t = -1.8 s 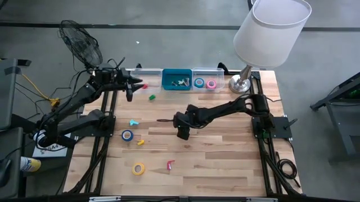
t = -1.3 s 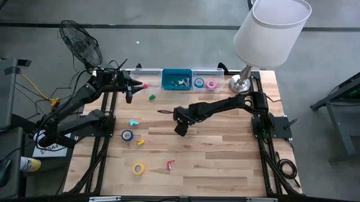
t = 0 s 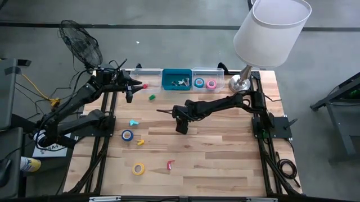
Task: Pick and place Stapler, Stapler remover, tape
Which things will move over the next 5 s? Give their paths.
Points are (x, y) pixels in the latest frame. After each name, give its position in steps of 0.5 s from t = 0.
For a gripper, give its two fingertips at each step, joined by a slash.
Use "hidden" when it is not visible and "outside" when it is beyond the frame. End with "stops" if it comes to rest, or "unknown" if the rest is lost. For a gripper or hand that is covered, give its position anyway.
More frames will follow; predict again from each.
small red stapler: hidden hidden hidden hidden (171, 113) (169, 111) (165, 108) stops
robot's left gripper: (142, 83)/(143, 87) (142, 83)/(143, 87) (142, 83)/(143, 87) (142, 83)/(143, 87) (144, 86)/(144, 90) (147, 92)/(145, 97) (156, 100)/(155, 106) (163, 104)/(162, 111) (165, 101)/(164, 112) (167, 101)/(165, 112) (166, 104)/(165, 110)
robot's right gripper: (180, 121)/(182, 115) (181, 122)/(183, 117) (180, 122)/(182, 118) (180, 122)/(181, 120) (177, 120)/(178, 119) (168, 110)/(169, 108) (166, 109)/(167, 108) stops

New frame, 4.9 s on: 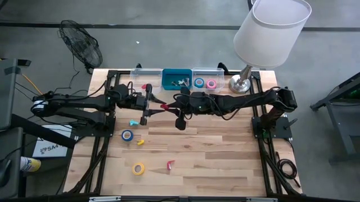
robot's left gripper: (166, 104)/(165, 111) (166, 105)/(165, 110) (166, 105)/(165, 110) (166, 107)/(166, 109) (166, 105)/(166, 107) (154, 85)/(155, 87) (145, 80)/(147, 81) (143, 82)/(145, 83) (142, 81)/(146, 85) (147, 83)/(150, 88) (135, 96)/(137, 101)
robot's right gripper: (165, 108)/(166, 107) (164, 109)/(165, 107) (165, 109)/(165, 107) (165, 109)/(165, 107) (167, 110)/(169, 103) (176, 110)/(180, 103) (178, 108)/(181, 101) stops

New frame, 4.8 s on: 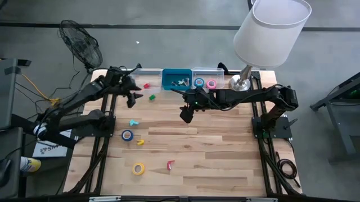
yellow tape roll: (138, 168) (138, 168) (138, 168) (138, 168) (138, 168) (138, 168) (138, 168) (138, 168) (146, 155) (157, 139) (168, 131)
robot's left gripper: (141, 90)/(143, 95) (130, 105)/(131, 110) (131, 117)/(131, 123) (131, 127)/(129, 134) (134, 144)/(134, 151) (136, 159)/(138, 165) (136, 161)/(138, 166) (136, 162)/(137, 166) (152, 154)/(153, 155) (156, 130)/(156, 131) (170, 124)/(171, 125)
robot's right gripper: (180, 108)/(184, 102) (180, 107)/(184, 101) (180, 107)/(184, 101) (183, 111)/(187, 106) (184, 125)/(187, 118) (185, 134)/(187, 126) (186, 137)/(188, 129) (187, 137)/(188, 129) (184, 141)/(185, 133) (176, 148)/(175, 139) (170, 142)/(169, 133)

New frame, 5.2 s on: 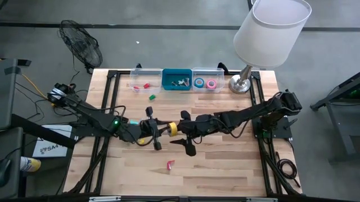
robot's left gripper: (172, 122)/(173, 123) (173, 120)/(174, 122) (172, 116)/(173, 120) (156, 97)/(161, 107) (145, 88)/(150, 97) (143, 88)/(147, 97) (140, 91)/(142, 100) (138, 94)/(140, 102) (137, 94)/(139, 103) (136, 95)/(139, 103) (130, 97)/(133, 106)
robot's right gripper: (170, 143)/(169, 134) (170, 141)/(169, 134) (171, 132)/(171, 130) (179, 116)/(180, 115) (191, 91)/(192, 91) (196, 81)/(197, 81) (196, 81)/(197, 81) (194, 80)/(196, 80) (194, 82)/(196, 82) (192, 82)/(198, 82) (190, 81)/(196, 80)

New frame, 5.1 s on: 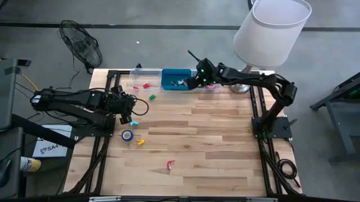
dark blue tape roll: (127, 135) (127, 135) hidden hidden hidden hidden hidden hidden (163, 131) (167, 135) (172, 140)
robot's left gripper: (130, 98)/(132, 106) (128, 107)/(131, 115) (126, 119)/(128, 127) (125, 128)/(124, 137) (128, 133)/(126, 142) (127, 137)/(127, 143) (128, 141)/(128, 142) (143, 137)/(143, 138) (162, 133)/(162, 134) (170, 139)/(170, 141) (173, 146)/(173, 148)
robot's right gripper: (189, 83)/(195, 81) (190, 95)/(195, 91) (193, 112)/(197, 105) (193, 120)/(196, 112) (192, 123)/(195, 116) (192, 127)/(195, 119) (192, 128)/(195, 120) (192, 127)/(195, 119) (189, 127)/(192, 118) (185, 136)/(186, 127) (187, 139)/(187, 129)

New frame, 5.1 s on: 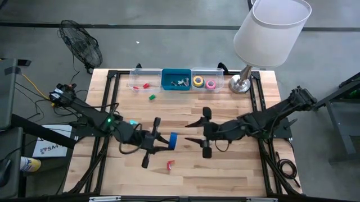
dark blue tape roll: (173, 141) (178, 139) (183, 138) (183, 136) (184, 135) (186, 136) (194, 132) (197, 118) (196, 98) (193, 79) (192, 71)
robot's left gripper: (174, 146)/(174, 148) (181, 146)/(181, 148) (184, 145)/(184, 147) (184, 143)/(184, 146) (185, 136)/(184, 142) (183, 130)/(182, 142) (177, 124)/(176, 136) (172, 116)/(173, 128) (163, 103)/(165, 113) (148, 86)/(149, 96) (130, 76)/(132, 87)
robot's right gripper: (185, 138)/(186, 128) (183, 138)/(183, 126) (182, 133)/(183, 125) (183, 130)/(183, 129) (183, 131)/(183, 129) (185, 131)/(185, 129) (194, 129)/(194, 127) (199, 117)/(199, 115) (201, 94)/(202, 93) (195, 78)/(196, 78) (196, 68)/(197, 68)

